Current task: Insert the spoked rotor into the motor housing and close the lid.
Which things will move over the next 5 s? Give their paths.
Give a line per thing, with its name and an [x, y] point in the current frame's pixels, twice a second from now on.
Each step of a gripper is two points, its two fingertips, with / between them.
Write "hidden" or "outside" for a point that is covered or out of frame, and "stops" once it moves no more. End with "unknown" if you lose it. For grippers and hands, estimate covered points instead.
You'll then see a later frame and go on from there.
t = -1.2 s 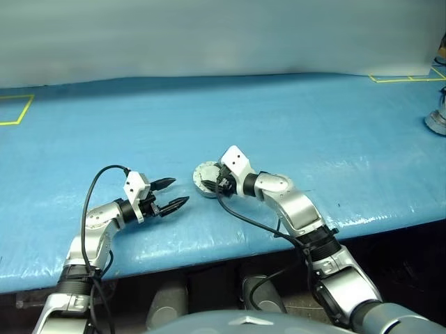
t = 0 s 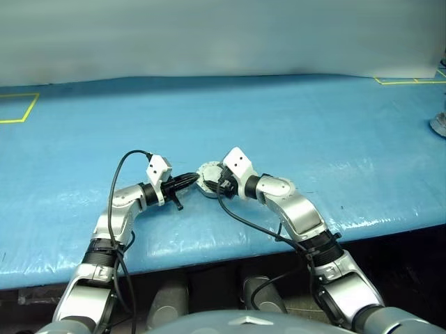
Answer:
round silver motor housing: [213, 180] [215, 180] [216, 180] [215, 180] [216, 177] [220, 171] [217, 157] [205, 145] [197, 155] [190, 162] [163, 152]
left gripper: [198, 174]/[199, 176] [199, 174]/[200, 176] [199, 175]/[201, 177] [199, 175]/[200, 177] [195, 172]/[197, 174] [189, 166]/[192, 167] [188, 162]/[192, 166] [192, 158]/[193, 165] [193, 154]/[193, 165] [194, 153]/[192, 164] [167, 141]/[167, 152]
right gripper: [203, 182]/[214, 171] [209, 172]/[225, 163] [217, 165]/[232, 161] [223, 173]/[228, 181] [226, 172]/[230, 183] [232, 165]/[234, 174] [231, 151]/[232, 161] [221, 139]/[222, 150] [215, 144]/[218, 155] [211, 146]/[216, 157] [223, 134]/[226, 146]

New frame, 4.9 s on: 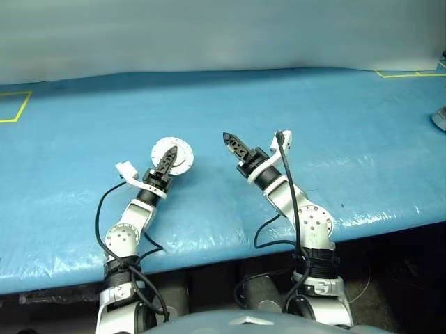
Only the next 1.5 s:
round silver motor housing: [172, 157] [132, 140] [121, 145] [122, 146]
left gripper: [176, 145]/[176, 157] [135, 128]/[136, 138] [112, 130]/[119, 137] [54, 130]/[88, 118]
right gripper: [223, 133]/[226, 145] [222, 137]/[226, 149] [224, 141]/[229, 150] [226, 147]/[241, 148]

